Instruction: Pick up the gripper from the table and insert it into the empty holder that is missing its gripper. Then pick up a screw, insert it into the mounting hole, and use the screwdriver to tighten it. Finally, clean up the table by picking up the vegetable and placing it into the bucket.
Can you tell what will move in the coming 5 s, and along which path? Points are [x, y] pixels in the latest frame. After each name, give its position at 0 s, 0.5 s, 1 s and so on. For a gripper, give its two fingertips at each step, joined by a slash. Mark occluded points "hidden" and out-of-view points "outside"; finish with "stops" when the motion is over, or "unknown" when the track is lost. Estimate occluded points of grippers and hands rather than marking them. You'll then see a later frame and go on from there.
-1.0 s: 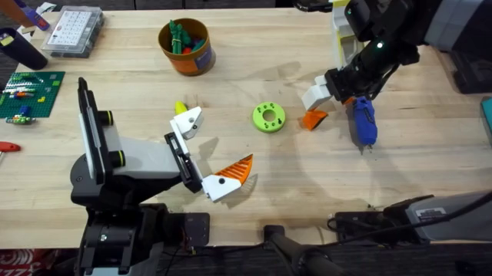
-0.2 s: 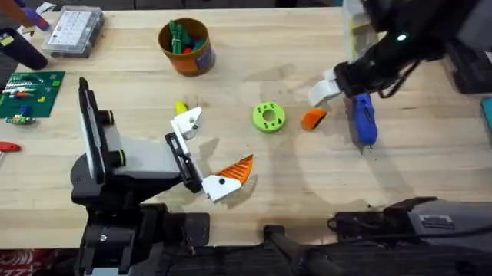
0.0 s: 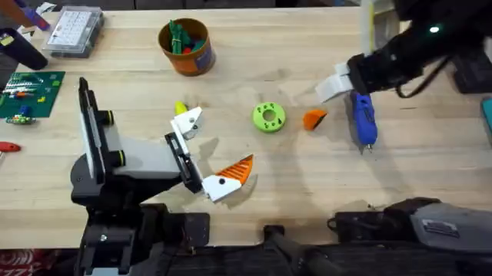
orange gripper finger piece: [314, 120] [314, 120] [314, 120] [314, 120] [312, 120] [312, 121] [313, 118] [316, 101] [312, 83] [277, 61] [249, 35]
robot's right gripper: [322, 99]/[356, 89] [324, 115]/[357, 100] [310, 116]/[341, 101] [306, 127]/[330, 115] [310, 122]/[324, 116] [317, 118]/[317, 118] [321, 117]/[321, 117] [324, 94]/[324, 94] [327, 80]/[327, 80] [289, 55]/[289, 55] [266, 32]/[266, 32]

